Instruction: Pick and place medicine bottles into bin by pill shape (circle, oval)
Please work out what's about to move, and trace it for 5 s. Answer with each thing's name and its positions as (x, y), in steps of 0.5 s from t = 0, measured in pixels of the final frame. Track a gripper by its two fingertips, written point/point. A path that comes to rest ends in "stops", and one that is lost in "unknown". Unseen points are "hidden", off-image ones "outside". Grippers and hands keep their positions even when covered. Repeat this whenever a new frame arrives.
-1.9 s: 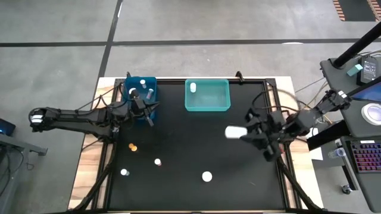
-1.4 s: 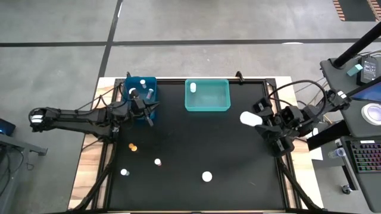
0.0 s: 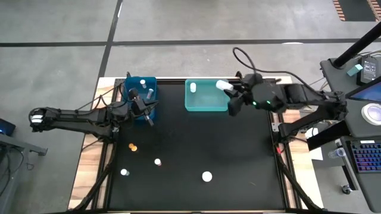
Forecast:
white medicine bottle: (224, 86) hidden hidden hidden (215, 87) stops
left gripper: (158, 101)/(158, 102) (158, 101)/(158, 102) (158, 101)/(158, 102) (158, 100)/(158, 102) (158, 100)/(158, 102) (158, 100)/(158, 102) (158, 101)/(159, 102) (158, 101)/(159, 103) (159, 106)/(160, 108) (161, 117)/(161, 118) (163, 126)/(163, 128)
right gripper: (230, 84)/(224, 90) (226, 84)/(220, 89) (221, 84)/(216, 88) (218, 84)/(213, 87) (218, 85)/(213, 88) (218, 85)/(213, 88) (219, 84)/(212, 88) (220, 83)/(210, 88) (218, 86)/(208, 92) (210, 95)/(205, 103) (207, 102)/(206, 112)

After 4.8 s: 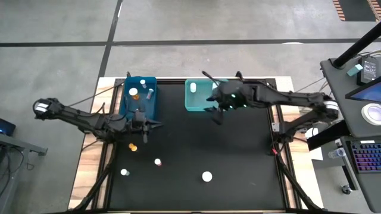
left gripper: (163, 123)/(163, 125) (164, 132)/(164, 135) (163, 143)/(163, 150) (154, 151)/(150, 165) (152, 155)/(148, 170) (152, 155)/(149, 170) (155, 155)/(151, 170) (156, 155)/(152, 170) (158, 155)/(153, 169) (160, 155)/(154, 169) (160, 158)/(155, 167)
right gripper: (206, 100)/(204, 109) (210, 104)/(211, 116) (218, 106)/(219, 119) stops

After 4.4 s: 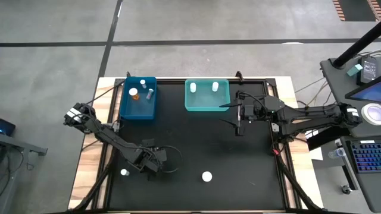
small white-capped bottle with red pills: hidden hidden hidden hidden (172, 138) (175, 130) (177, 129) stops
left gripper: (160, 155)/(154, 169) (160, 157)/(155, 167) (160, 160)/(156, 166) (165, 151)/(163, 156) (172, 136)/(170, 142) (174, 128)/(173, 133) (175, 126)/(175, 132) stops
right gripper: (219, 106)/(220, 119) (219, 107)/(221, 119) (219, 107)/(221, 120) (218, 107)/(221, 120) (215, 109)/(217, 121) (208, 113)/(209, 124) (201, 115)/(202, 126) (193, 118)/(194, 129) (183, 122)/(185, 133) (178, 123)/(180, 133) (177, 124)/(178, 131)

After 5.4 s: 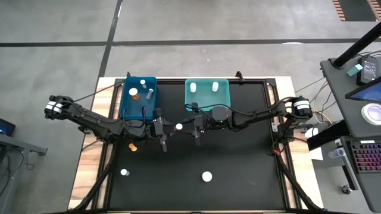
small white-capped bottle with red pills: (177, 127) (181, 124) (195, 92) (197, 93) stops
left gripper: (176, 125)/(176, 131) (171, 119)/(173, 131) (169, 119)/(171, 132) (170, 119)/(172, 132) (170, 118)/(172, 131) (170, 118)/(172, 131) (170, 118)/(172, 131) (170, 121)/(172, 132) (171, 124)/(172, 134) (164, 131)/(164, 140) (147, 140)/(141, 149)
right gripper: (177, 124)/(178, 130) (180, 121)/(181, 127) (195, 90)/(195, 95) (198, 91)/(196, 96) (199, 92)/(197, 97) (200, 87)/(196, 92) (201, 89)/(197, 97) (201, 96)/(198, 103) (201, 105)/(200, 109) (200, 114)/(200, 116) (200, 118)/(200, 121)

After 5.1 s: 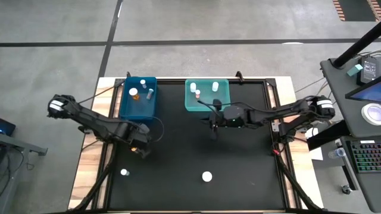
amber pill bottle with white cap: (133, 147) hidden hidden hidden hidden (186, 143) (199, 147) (204, 141) (199, 153) (195, 146) (193, 134)
left gripper: (143, 141)/(136, 151) (138, 142)/(130, 151) (137, 144)/(131, 150) (136, 145)/(131, 150) (152, 143)/(150, 148) (181, 139)/(180, 146) (193, 142)/(192, 149) (199, 137)/(196, 143) (195, 147)/(191, 153) (190, 140)/(188, 146) (188, 130)/(187, 137)
right gripper: (200, 119)/(200, 121) (199, 119)/(199, 122) (199, 119)/(199, 122) (199, 119)/(199, 122) (203, 125)/(204, 129) (210, 134)/(211, 140) (217, 136)/(217, 139) (217, 137)/(220, 142) (211, 138)/(215, 144) (206, 131)/(208, 142) (201, 129)/(205, 141)

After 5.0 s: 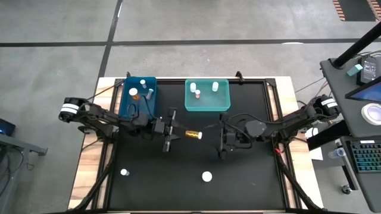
amber pill bottle with white cap: (193, 134) (194, 132) (194, 131) (194, 131) (194, 131) (195, 124) (201, 97) (208, 87) hidden hidden hidden
left gripper: (188, 130)/(187, 137) (189, 128)/(188, 134) (189, 127)/(188, 134) (189, 127)/(188, 134) (189, 127)/(188, 134) (187, 124)/(186, 135) (180, 115)/(181, 127) (175, 110)/(176, 122) (173, 106)/(175, 118) (172, 104)/(175, 116) (171, 101)/(174, 113)
right gripper: (201, 129)/(205, 141) (200, 126)/(204, 140) (199, 124)/(201, 138) (199, 126)/(199, 136) (199, 128)/(199, 134) (201, 121)/(200, 128) (205, 93)/(202, 100) (212, 84)/(208, 89) (213, 86)/(209, 90) stops

